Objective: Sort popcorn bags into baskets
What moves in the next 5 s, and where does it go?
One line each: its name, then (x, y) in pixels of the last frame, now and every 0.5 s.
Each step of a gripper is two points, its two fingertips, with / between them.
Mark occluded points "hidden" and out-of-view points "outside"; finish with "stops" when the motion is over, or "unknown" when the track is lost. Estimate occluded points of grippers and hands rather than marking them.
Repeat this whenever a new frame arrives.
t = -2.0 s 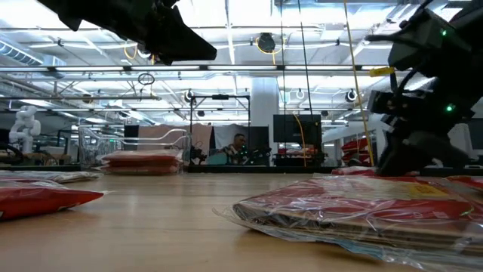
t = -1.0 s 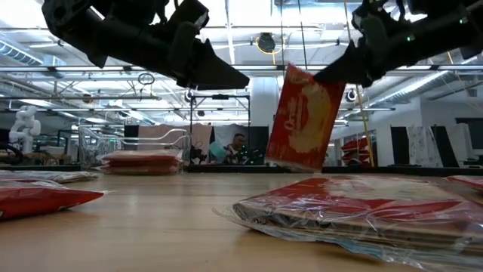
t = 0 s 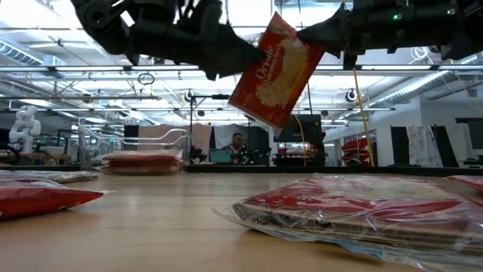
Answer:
red popcorn bag: (277, 73) (250, 70) (224, 68) (192, 63) (151, 75) (140, 118) (137, 137) (138, 143) (140, 149) stops
robot's left gripper: (262, 66)/(266, 57) (267, 71)/(268, 68) (248, 75)/(248, 74) (188, 56)/(187, 55) (153, 69)/(152, 68) (143, 111)/(143, 111) (138, 130)/(138, 130) (151, 128)/(149, 130) (149, 126)/(153, 129) (170, 89)/(171, 87) (176, 48)/(175, 42)
robot's right gripper: (298, 35)/(298, 35) (295, 39)/(295, 39) (294, 42)/(295, 46) (296, 75)/(299, 80) (299, 80)/(299, 86) (299, 81)/(299, 86) (302, 89)/(302, 94) (302, 89)/(302, 94) (302, 90)/(302, 95) (309, 103)/(310, 110) (324, 86)/(320, 101)

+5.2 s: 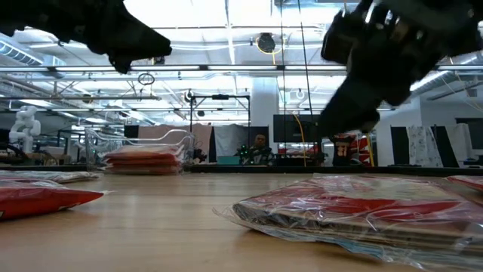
red popcorn bag: (370, 214) (373, 213) (361, 209) (352, 206) (348, 202) (339, 190) (310, 170) (267, 144) (256, 133) (254, 129) (251, 128)
robot's left gripper: (173, 50)/(171, 44) (170, 57)/(168, 50) (175, 53)/(173, 45) (183, 62)/(182, 55) (192, 71)/(193, 65) (192, 71)/(193, 65) (191, 75)/(192, 70) (190, 80)/(190, 73) (200, 92)/(202, 63) (243, 113)/(248, 94) (256, 109)/(256, 105)
robot's right gripper: (317, 126)/(314, 139) (331, 189)/(328, 199) (280, 133)/(280, 134) (271, 79)/(271, 79) (278, 122)/(278, 138) (261, 188)/(262, 199) (241, 179)/(241, 179) (241, 98)/(241, 98) (242, 76)/(242, 76) stops

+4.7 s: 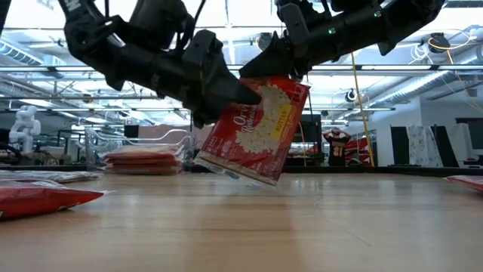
red popcorn bag: (253, 128) (251, 128) (210, 100) (170, 72) (155, 92) (145, 115) (144, 126) (142, 134) (141, 143) (140, 147) (140, 147)
robot's left gripper: (255, 115)/(260, 100) (253, 105)/(253, 103) (205, 78)/(205, 76) (178, 63)/(178, 62) (159, 89)/(159, 89) (154, 109)/(153, 109) (152, 120)/(151, 121) (161, 120)/(157, 122) (161, 107)/(160, 115) (172, 100)/(174, 101) (199, 68)/(201, 62)
robot's right gripper: (240, 73)/(240, 73) (244, 71)/(245, 72) (288, 82)/(291, 87) (308, 94)/(307, 101) (316, 96)/(314, 103) (317, 98)/(315, 105) (317, 98)/(314, 105) (317, 98)/(314, 105) (317, 100)/(315, 107) (334, 131)/(334, 138) (390, 121)/(386, 126)

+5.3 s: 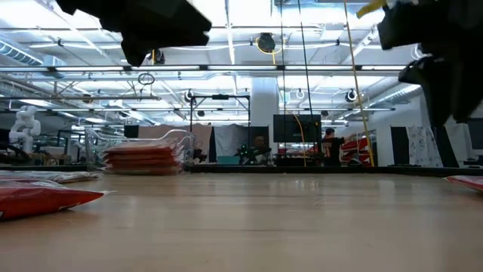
red popcorn bag: (469, 182) (466, 185) (462, 188) (459, 190) (381, 167) (303, 144) (276, 111) (289, 134) (311, 180) (311, 179) (296, 178)
robot's left gripper: (210, 39)/(212, 26) (275, 30)/(285, 12) (314, 24)/(329, 5) (318, 59)/(331, 49) (310, 100)/(321, 93) (272, 55)/(279, 47) (259, 37)/(271, 20) (273, 84)/(287, 67) (280, 94)/(284, 88) (271, 120)/(283, 112) (272, 118)/(283, 110)
robot's right gripper: (458, 123)/(438, 129) outside/(441, 138) outside/(443, 184) outside/(479, 212) (370, 173)/(370, 173) (311, 122)/(311, 122) (295, 76)/(295, 76) (297, 72)/(297, 72) (307, 101)/(307, 101) (306, 149)/(307, 152) (316, 195)/(314, 196)

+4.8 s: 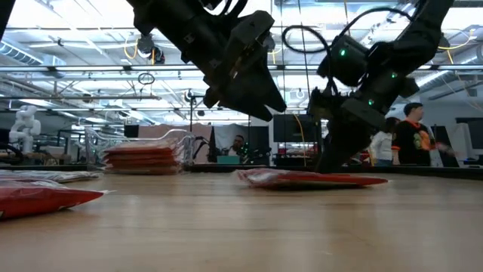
red popcorn bag: (312, 178) (273, 178) (271, 167) (267, 155) (257, 130) (237, 96) (217, 62) (193, 73) (170, 84) (151, 99) (143, 114)
robot's left gripper: (272, 118)/(284, 110) (267, 124)/(277, 118) (270, 124)/(277, 117) (268, 135)/(275, 125) (273, 126)/(274, 118) (268, 118)/(268, 115) (227, 54)/(225, 52) (185, 39)/(183, 38) (170, 64)/(169, 64) (161, 92)/(161, 92) (155, 107)/(155, 108)
robot's right gripper: (316, 177)/(313, 181) (306, 190)/(306, 191) (304, 163)/(303, 163) (292, 138)/(292, 138) (289, 116)/(289, 116) (294, 97)/(297, 94) (320, 38)/(323, 45) (336, 56)/(337, 64) (338, 68)/(337, 76) stops

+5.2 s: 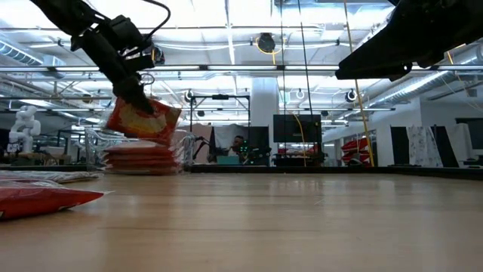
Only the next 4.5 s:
red popcorn bag: (142, 119) (139, 141) stops
robot's left gripper: (153, 112)/(153, 112) (150, 110)/(151, 114) (157, 120)/(158, 121) (163, 144)/(163, 144) (159, 131)/(159, 131) (144, 136)/(145, 136) (155, 110)/(155, 110) (115, 120)/(115, 120) (129, 112)/(129, 112) (130, 98)/(130, 98)
robot's right gripper: (340, 69)/(337, 76) (340, 69)/(337, 76) (340, 69)/(337, 76) (340, 69)/(337, 77) (340, 70)/(338, 77) (340, 70)/(337, 77) (340, 69)/(338, 77) (340, 68)/(339, 79) (302, 66)/(303, 83) (129, 86)/(148, 95)

